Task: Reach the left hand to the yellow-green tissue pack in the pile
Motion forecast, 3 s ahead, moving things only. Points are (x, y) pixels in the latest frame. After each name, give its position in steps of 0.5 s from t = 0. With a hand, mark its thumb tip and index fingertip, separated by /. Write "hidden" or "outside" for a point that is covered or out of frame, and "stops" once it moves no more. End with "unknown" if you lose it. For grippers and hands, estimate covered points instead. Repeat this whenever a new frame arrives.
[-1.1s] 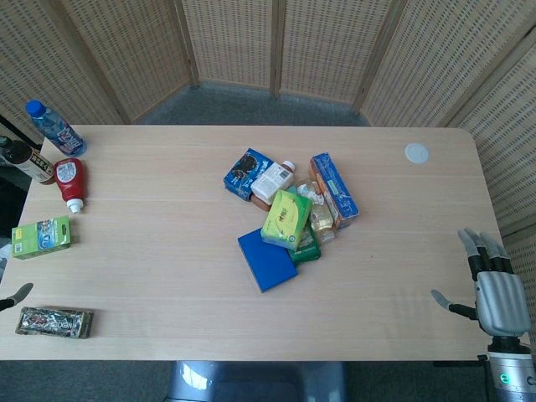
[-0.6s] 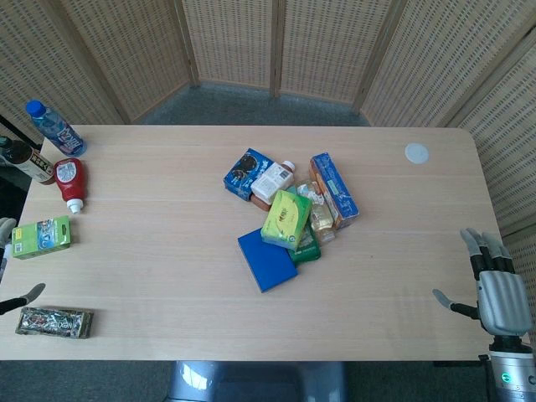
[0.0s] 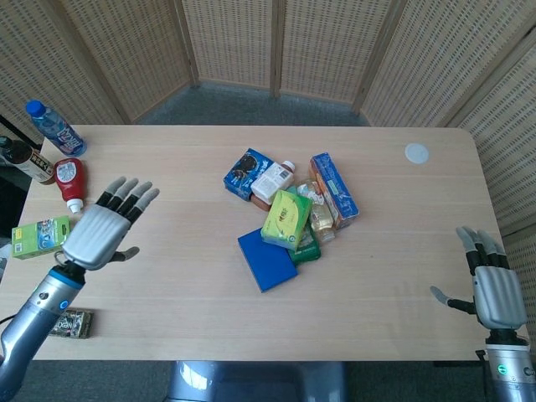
left hand: (138, 250)/(158, 190) (210, 230)/(243, 203) (264, 234)/(294, 219) (275, 234)/(302, 224) (282, 236)/(309, 224) (285, 240)/(312, 227) (286, 240)/(309, 228)
right hand: (431, 287)/(457, 228) (440, 283)/(469, 225) (445, 281)/(476, 224) (449, 280)/(482, 223) (451, 279)/(486, 222) (453, 277)/(489, 221) (455, 276)/(491, 220)

